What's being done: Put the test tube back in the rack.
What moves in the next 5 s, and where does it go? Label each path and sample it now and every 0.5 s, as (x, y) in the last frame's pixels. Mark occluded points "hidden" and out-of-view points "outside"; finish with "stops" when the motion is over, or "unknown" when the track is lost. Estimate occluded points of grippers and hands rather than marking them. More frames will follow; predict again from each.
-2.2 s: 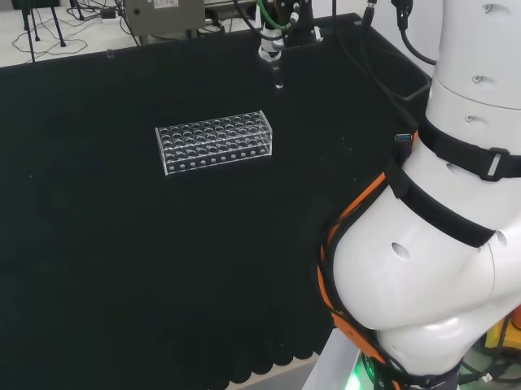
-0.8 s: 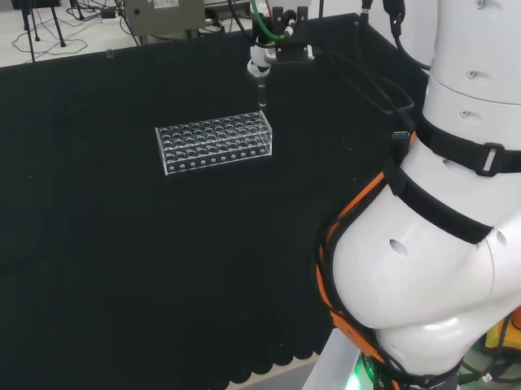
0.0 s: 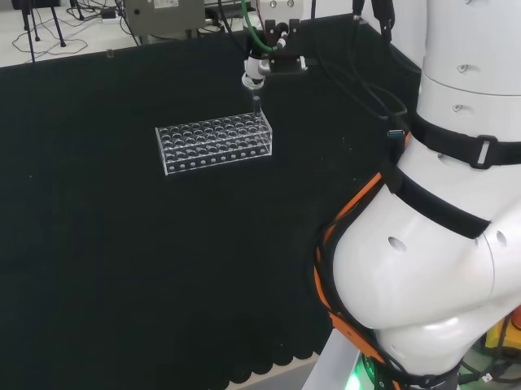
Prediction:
clear glass test tube: (256, 94) (257, 97) (253, 99) (255, 101) (258, 102) (263, 104) (261, 105) (258, 106) (256, 106) (259, 106) (262, 105)
robot's hand: (258, 78) (259, 82) (255, 83) (253, 86) (259, 86) (265, 89) (262, 90) (258, 89) (258, 91) (266, 90) (263, 89)

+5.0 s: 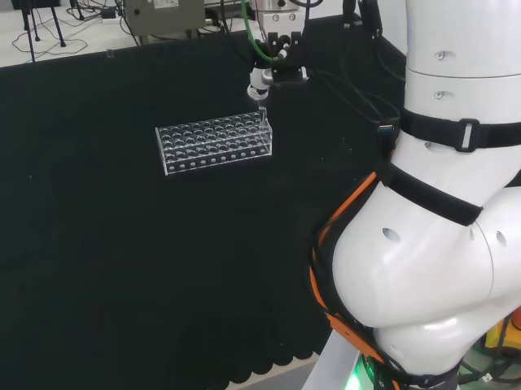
clear glass test tube: (262, 105) (258, 105) (254, 106) (256, 105) (257, 104) (259, 103) (260, 104) (259, 108) (257, 112) (258, 117) (261, 122)
robot's hand: (263, 89) (258, 89) (255, 91) (256, 90) (257, 89) (262, 90) (262, 91) (260, 94) (258, 97) (256, 103) (262, 114)

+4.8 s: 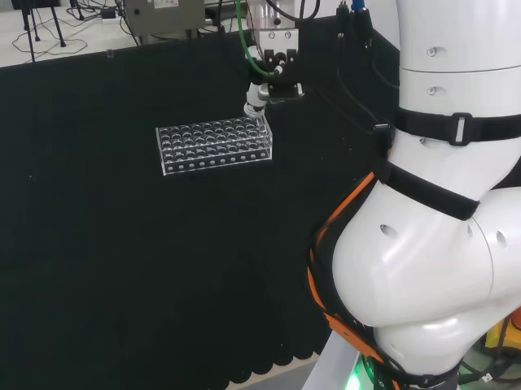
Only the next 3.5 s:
clear glass test tube: (260, 120) (264, 124) (266, 125) (262, 128) (259, 132) stops
robot's hand: (260, 108) (264, 112) (267, 114) (263, 121) (257, 124) (251, 118) (247, 91) (250, 59)

